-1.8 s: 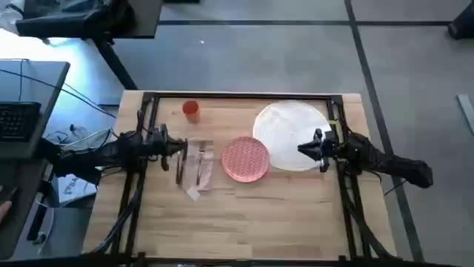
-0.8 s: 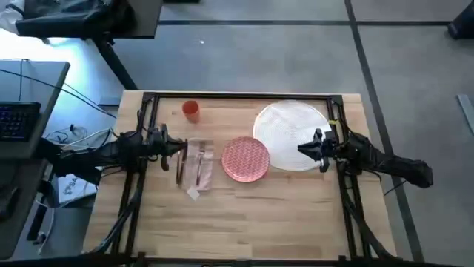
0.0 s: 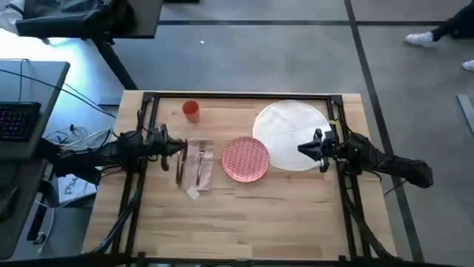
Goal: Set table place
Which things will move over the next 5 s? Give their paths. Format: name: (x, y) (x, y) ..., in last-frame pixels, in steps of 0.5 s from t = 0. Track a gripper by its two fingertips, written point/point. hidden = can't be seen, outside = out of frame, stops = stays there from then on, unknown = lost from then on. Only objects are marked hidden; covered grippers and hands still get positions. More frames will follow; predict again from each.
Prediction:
metal fork: (200, 163) (200, 163) (200, 163) (200, 163) (200, 163) (201, 162) (202, 162) (204, 162) (178, 155) (170, 156) (170, 157)
left gripper: (187, 145)/(187, 142) (187, 142)/(187, 139) (193, 159)/(197, 154) (200, 172)/(208, 165) (200, 171)/(210, 171) (201, 168)/(206, 168) (200, 166)/(204, 167) (202, 166)/(206, 167) (176, 159)/(179, 160) (168, 162)/(172, 162) (167, 162)/(173, 163)

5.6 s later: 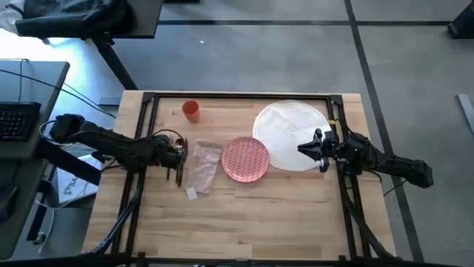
pink patterned plate: (245, 159) (245, 159) (245, 159) (245, 159) (245, 159) (245, 159) (245, 159) (245, 159) (243, 162) (234, 170) (234, 170)
round white placemat: (293, 136) (293, 136) (293, 136) (293, 136) (293, 136) (293, 136) (293, 136) (293, 136) (290, 138) (285, 146) (285, 145)
left gripper: (166, 162)/(174, 163) (205, 153)/(212, 151) (239, 146)/(245, 141) (249, 140)/(255, 135) (255, 137)/(261, 132) (256, 139)/(262, 133) (256, 142)/(262, 136) (256, 148)/(263, 143) (257, 152)/(263, 146) (259, 153)/(266, 147) (262, 154)/(270, 147)
right gripper: (298, 147)/(298, 150) (297, 147)/(298, 150) (297, 145)/(298, 148) (300, 137)/(301, 140) (303, 127)/(306, 137) (298, 124)/(303, 138) (295, 108)/(299, 117) (297, 101)/(300, 110) (297, 101)/(301, 111) (296, 106)/(298, 118) (295, 111)/(300, 123)

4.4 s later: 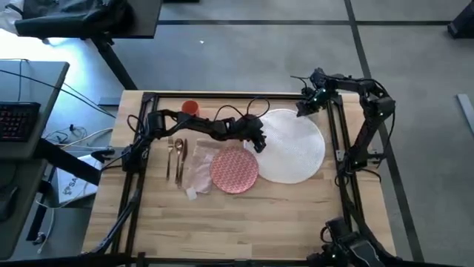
right gripper: (296, 105)/(298, 116) (295, 111)/(301, 123) (294, 110)/(298, 125) (294, 108)/(298, 123) (294, 106)/(299, 118) (294, 105)/(300, 113) (290, 111)/(293, 120) (288, 113)/(296, 120) (290, 117)/(299, 124) (293, 113)/(301, 121) (295, 111)/(298, 121)

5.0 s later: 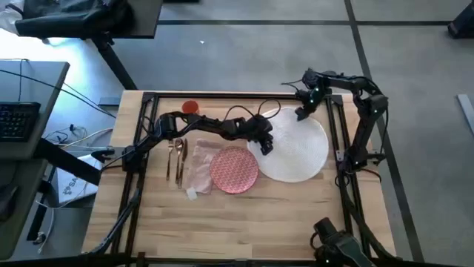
pink patterned plate: (234, 170) (234, 170) (234, 170) (234, 170) (234, 170) (234, 170) (234, 170) (234, 170) (232, 170) (228, 170) (223, 171)
round white placemat: (288, 145) (287, 143) (289, 136) (291, 129) (294, 131) (296, 171) (296, 195) (290, 198) (287, 197) (285, 191) (282, 183)
left gripper: (265, 155)/(273, 148) (264, 152)/(272, 146) (250, 156)/(258, 150) (235, 160)/(243, 155) (222, 165)/(230, 159) (213, 172)/(220, 166) (207, 177)/(215, 171) stops
right gripper: (295, 111)/(298, 121) (295, 112)/(295, 124) (298, 113)/(299, 122) (301, 115)/(302, 120) (304, 123)/(306, 125) (308, 158)/(310, 160) (307, 178)/(310, 181) (298, 175)/(303, 183) (289, 169)/(294, 179) (278, 160)/(283, 170) (266, 154)/(272, 163)

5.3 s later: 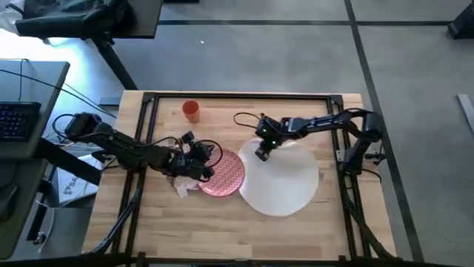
pink patterned plate: (220, 173) (219, 173) (219, 173) (219, 173) (216, 174) (216, 175) (219, 176) (222, 176) (231, 173) (263, 153) (270, 142)
round white placemat: (278, 177) (277, 170) (278, 173) (278, 173) (278, 173) (278, 173) (277, 173) (276, 173) (275, 173) (274, 172) (268, 164)
left gripper: (207, 179)/(214, 174) (204, 185)/(212, 180) (194, 199)/(202, 193) (193, 201)/(200, 191) (193, 197)/(200, 188) (194, 197)/(201, 186) (193, 194)/(199, 184) (191, 191)/(198, 181) (194, 189)/(203, 178) (215, 194)/(233, 175) (232, 185)/(246, 175)
right gripper: (256, 154)/(264, 161) (247, 152)/(256, 158) (244, 155)/(254, 162) (239, 159)/(248, 165) (233, 166)/(243, 166) (233, 166)/(241, 166) (235, 166)/(241, 167) (236, 166)/(241, 167) (244, 163)/(248, 165) (279, 149)/(281, 151) (286, 142)/(288, 144)

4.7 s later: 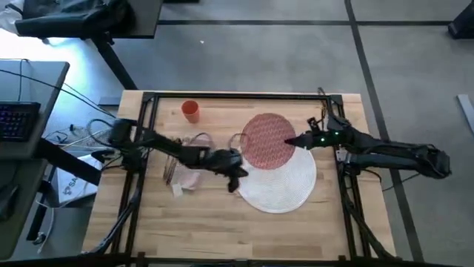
pink patterned plate: (268, 141) (272, 143) (260, 141) (248, 139) (245, 138) (251, 137) (252, 137) (249, 137) stops
round white placemat: (274, 172) (264, 159) (258, 152) (253, 146) (253, 143) (258, 142) (258, 141) (255, 141) stops
left gripper: (231, 192)/(248, 174) (233, 180)/(244, 175) (222, 175)/(234, 170) (212, 169)/(223, 165) (206, 169)/(216, 167) (204, 171)/(214, 170) (200, 167)/(210, 165) (193, 160)/(203, 154) (189, 153)/(200, 145) (190, 146)/(201, 138) (193, 131)/(203, 125)
right gripper: (284, 140)/(286, 142) (287, 142)/(289, 145) (275, 140)/(277, 142) (263, 137)/(265, 140) (260, 135)/(262, 137) (264, 134)/(266, 136) (268, 136)/(271, 140) (270, 139)/(274, 146) (267, 136)/(273, 145) (258, 122)/(267, 133) (258, 138)/(269, 148)

